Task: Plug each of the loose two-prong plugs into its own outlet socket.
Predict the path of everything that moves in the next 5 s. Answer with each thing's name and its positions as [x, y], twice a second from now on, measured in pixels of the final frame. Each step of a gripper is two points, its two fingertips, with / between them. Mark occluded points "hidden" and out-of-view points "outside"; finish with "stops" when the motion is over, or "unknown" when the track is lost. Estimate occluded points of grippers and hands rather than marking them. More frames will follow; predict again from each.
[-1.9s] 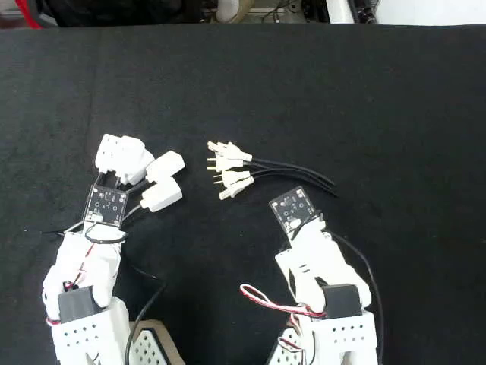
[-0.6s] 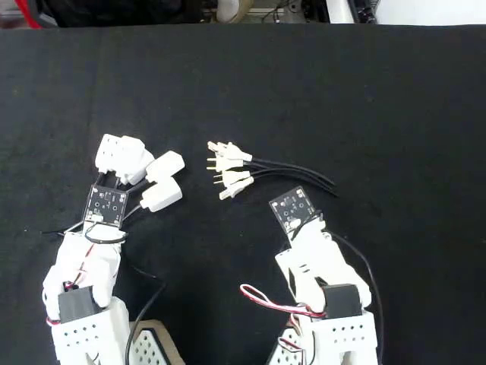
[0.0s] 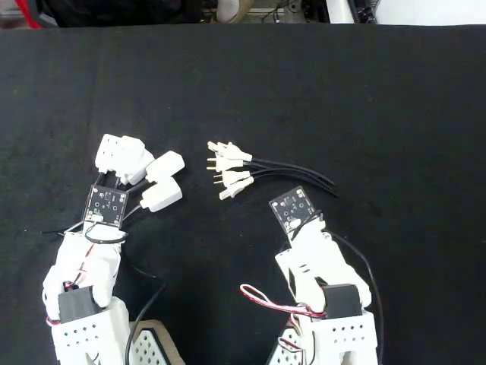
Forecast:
left gripper: [106, 221]/[112, 222] [106, 221]/[112, 222] [106, 221]/[112, 222] [106, 221]/[112, 222] [99, 211]/[107, 213] [104, 199]/[117, 202] [102, 200]/[118, 203] [103, 200]/[120, 202] [104, 199]/[119, 201] [94, 198]/[108, 198] [83, 202]/[94, 201]

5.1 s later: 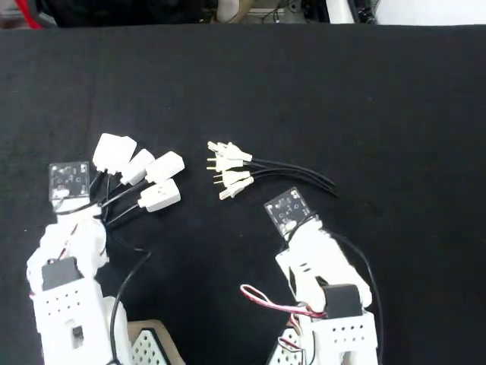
left gripper: [80, 203]/[91, 202] [88, 213]/[99, 213] [100, 221]/[110, 224] [103, 223]/[113, 225] [103, 223]/[113, 226] [103, 223]/[113, 226] [103, 223]/[113, 226] [104, 223]/[114, 226] [105, 222]/[115, 225] [107, 222]/[116, 225] [109, 213]/[121, 218]
right gripper: [285, 228]/[292, 224] [292, 209]/[306, 205] [262, 178]/[287, 174] [240, 175]/[263, 179] [235, 178]/[253, 187] [236, 180]/[249, 189] [238, 180]/[246, 189] [239, 180]/[247, 188] [241, 179]/[250, 184] [244, 178]/[253, 181] [271, 168]/[281, 169]

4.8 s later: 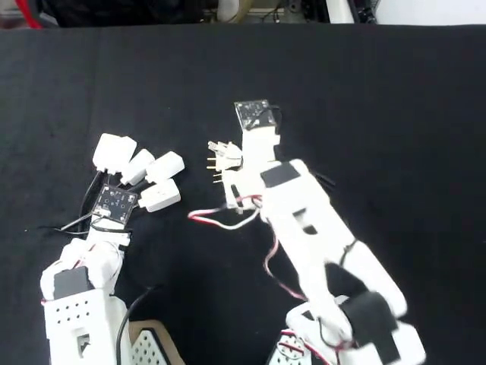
white outlet socket with black cord: [159, 195] [159, 195] hidden hidden hidden hidden [155, 221] hidden hidden [153, 224] [153, 224]
left gripper: [108, 221]/[118, 225] [112, 201]/[126, 208] [159, 193]/[176, 211] [157, 190]/[175, 208] [154, 186]/[173, 205] [164, 210]/[182, 231] [175, 233]/[191, 257] [167, 226]/[187, 249] [160, 218]/[182, 242] [172, 228]/[199, 256] [174, 227]/[204, 255]
right gripper: [248, 175]/[258, 176] [305, 157]/[315, 157] [311, 155]/[320, 155] stops

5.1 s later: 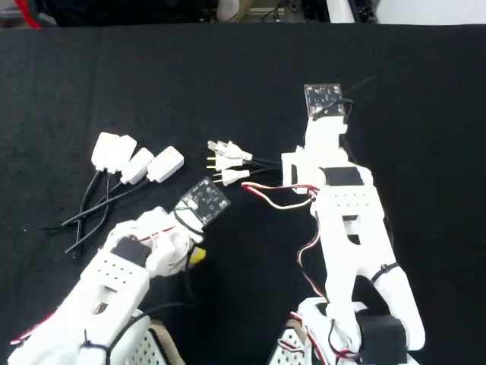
white outlet socket with black cord: [153, 224] hidden hidden hidden hidden hidden hidden hidden hidden hidden [176, 210]
left gripper: [173, 226]/[204, 253] [160, 215]/[190, 248] [164, 217]/[182, 243] [166, 213]/[183, 238] [169, 208]/[183, 233] [167, 201]/[180, 226] [165, 195]/[178, 218] [164, 192]/[177, 215] [163, 192]/[178, 215] [162, 194]/[177, 219] [165, 198]/[181, 225]

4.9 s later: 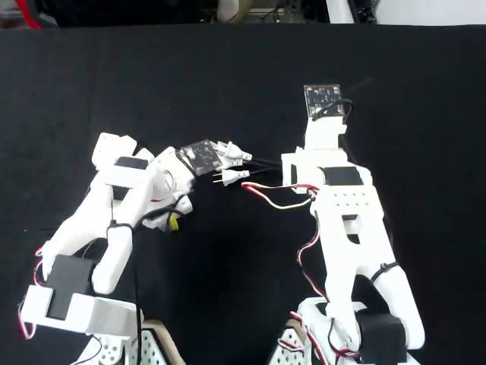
white two-prong plug with black cord: hidden hidden hidden [316, 170] [296, 182] [268, 197] [258, 201] [254, 204] [252, 207] [250, 209] [263, 207]
white outlet socket with black cord: [176, 210] hidden hidden [245, 226] [243, 222] stops
left gripper: [160, 197]/[175, 224] [187, 201]/[201, 227] [213, 206]/[227, 230] [232, 211]/[247, 249] [236, 203]/[262, 237] [233, 207]/[261, 241] [240, 206]/[256, 234] [236, 200]/[250, 220] [227, 194]/[242, 207] [219, 191]/[236, 196] [178, 205]/[190, 205]
right gripper: [311, 156]/[320, 156] [310, 158]/[321, 157] [310, 161]/[322, 159] [309, 170]/[323, 167] [287, 180]/[303, 177] [258, 195]/[274, 188] [247, 197]/[264, 191] [244, 199]/[262, 194] [241, 203]/[259, 198] [241, 207]/[255, 200] [256, 210]/[268, 202]

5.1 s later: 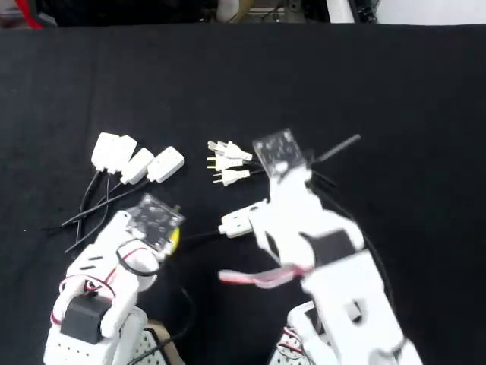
white outlet socket with black cord: [240, 222] [240, 222] [240, 222] [240, 222] [237, 227] [254, 232] [323, 229] [399, 222] [452, 200] [464, 197] [466, 199]
left gripper: [169, 208]/[178, 208] [158, 211]/[168, 216] stops
right gripper: [260, 210]/[271, 202] [259, 214]/[270, 207] [259, 215]/[270, 208] [259, 216]/[270, 209] [254, 221]/[266, 214] [268, 226]/[279, 219] [335, 223]/[346, 218] [410, 217]/[421, 213] [463, 198]/[474, 194] outside outside

